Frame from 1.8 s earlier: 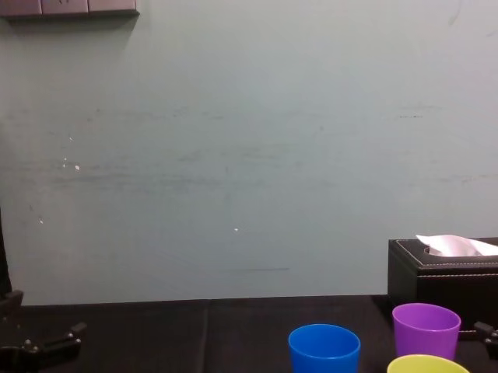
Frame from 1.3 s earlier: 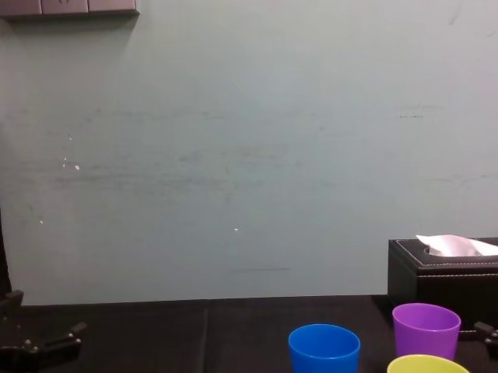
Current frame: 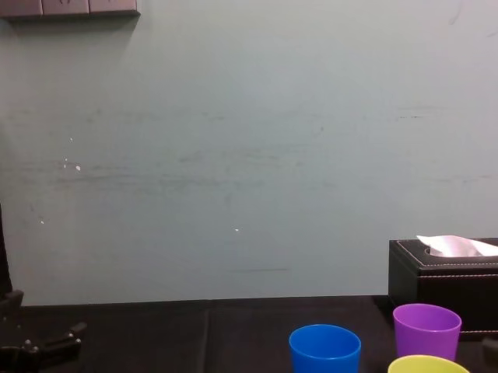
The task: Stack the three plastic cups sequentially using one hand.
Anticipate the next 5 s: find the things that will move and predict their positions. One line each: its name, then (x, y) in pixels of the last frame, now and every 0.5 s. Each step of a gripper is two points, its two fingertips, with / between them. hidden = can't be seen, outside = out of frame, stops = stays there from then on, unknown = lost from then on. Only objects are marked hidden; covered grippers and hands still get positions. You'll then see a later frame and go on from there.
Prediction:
yellow-green plastic cup: (428, 368) (428, 368) (428, 368) (428, 368) (428, 368) (428, 368) (419, 354) (405, 330) (390, 306) (355, 285) (330, 283)
right gripper: (486, 348)/(496, 327) outside outside outside outside outside outside outside (360, 290)/(412, 270) (328, 274)/(377, 257) (302, 272)/(349, 256)

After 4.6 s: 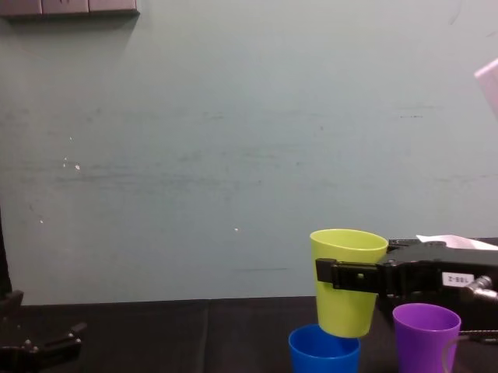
yellow-green plastic cup: (347, 281) (325, 283) (326, 294) (325, 309) (323, 319) (324, 324) (324, 342) (324, 353) stops
right gripper: (320, 270)/(368, 254) (298, 272)/(345, 256) (299, 283)/(346, 266) (298, 298)/(345, 279) (296, 310)/(343, 289) (301, 300)/(349, 278) (313, 277)/(364, 254) (356, 284)/(409, 258) (428, 336)/(477, 307) (448, 370)/(496, 345) (430, 371)/(484, 351)

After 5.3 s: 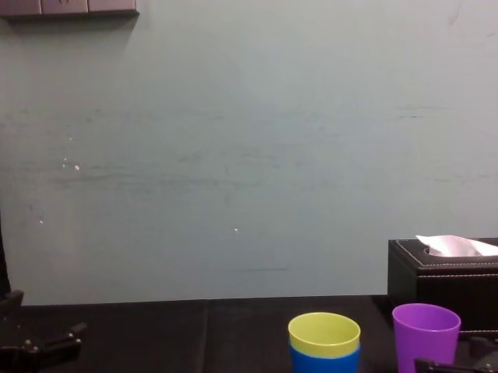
purple plastic cup: (426, 345) (426, 345) (426, 345) (425, 345) (425, 344) (424, 343) (413, 309) (379, 249) (345, 239) (332, 260) (329, 279)
right gripper: (418, 371)/(472, 347) (411, 363)/(461, 341) (408, 357)/(457, 337) (402, 353)/(453, 335) (395, 350)/(450, 333) (396, 346)/(439, 333) (385, 307)/(428, 295) (352, 242)/(397, 233) (319, 231)/(364, 222) (306, 253)/(351, 242) (303, 272)/(348, 258)

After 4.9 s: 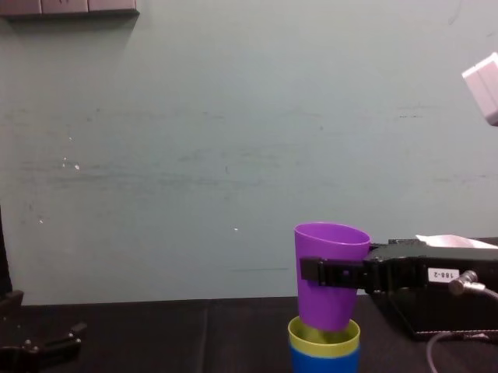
purple plastic cup: (329, 275) (326, 292) (324, 305) (322, 309) (324, 346) stops
right gripper: (303, 268)/(349, 255) (300, 285)/(345, 270) (298, 298)/(343, 280) (296, 302)/(341, 284) (292, 304)/(338, 281) (311, 291)/(358, 270) (370, 279)/(429, 262) (396, 306)/(458, 291) (393, 340)/(452, 325) stops

